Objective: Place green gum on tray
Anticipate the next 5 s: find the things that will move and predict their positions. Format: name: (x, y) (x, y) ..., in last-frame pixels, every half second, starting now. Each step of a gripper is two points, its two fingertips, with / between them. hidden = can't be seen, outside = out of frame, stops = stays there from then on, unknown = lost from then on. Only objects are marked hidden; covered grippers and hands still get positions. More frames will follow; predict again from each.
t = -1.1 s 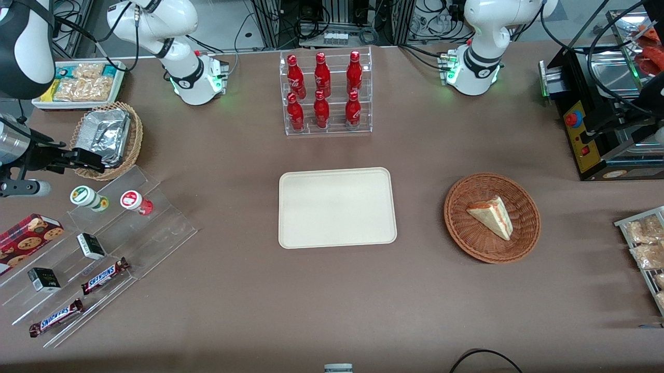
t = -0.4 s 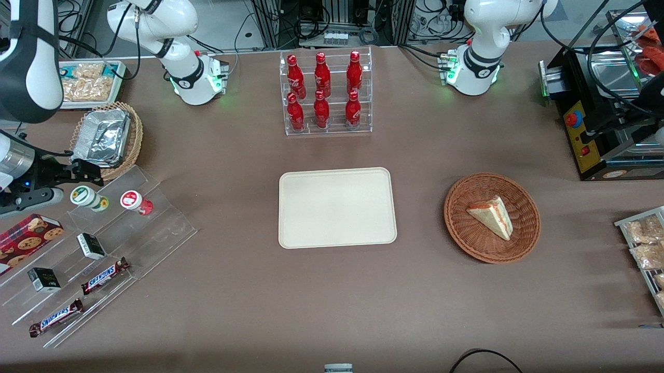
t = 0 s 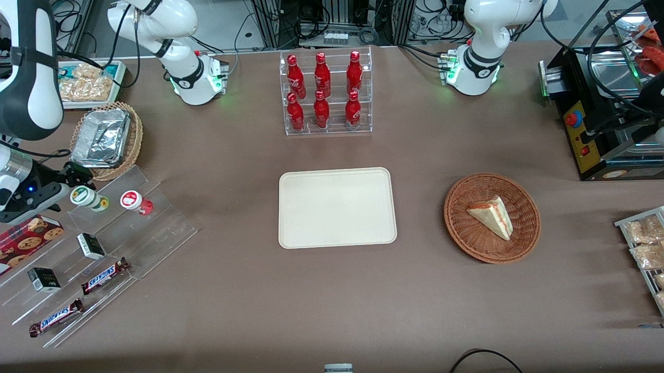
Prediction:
green-and-white gum canister: (89, 198) (89, 198) (89, 198) (89, 198) (106, 203) (124, 208) hidden hidden hidden hidden hidden
gripper: (60, 208)/(92, 188) (61, 209)/(89, 187) (64, 209)/(92, 187) (75, 207)/(99, 188) (80, 207)/(96, 194) (105, 214)/(123, 201) (171, 210)/(190, 201) (234, 206)/(253, 200) (283, 203)/(301, 200) (313, 199)/(331, 199) (322, 201)/(339, 200)

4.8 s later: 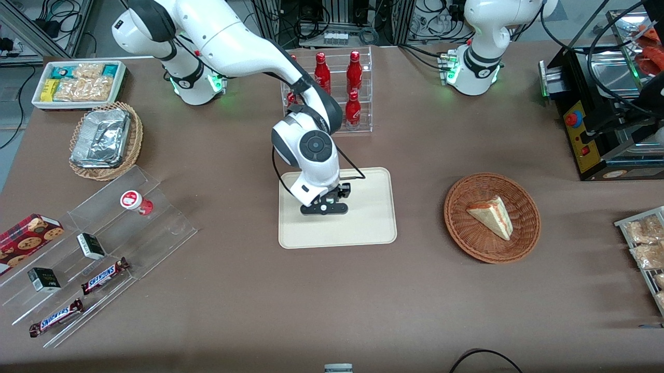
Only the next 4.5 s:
gripper: (320, 200)/(337, 199) (328, 203)/(344, 202) (329, 203)/(349, 202) (326, 203)/(352, 201) (321, 202)/(349, 198) (290, 195)/(320, 189) (248, 205)/(279, 197) (183, 223)/(215, 221) (123, 215)/(153, 216) (91, 181)/(126, 180)

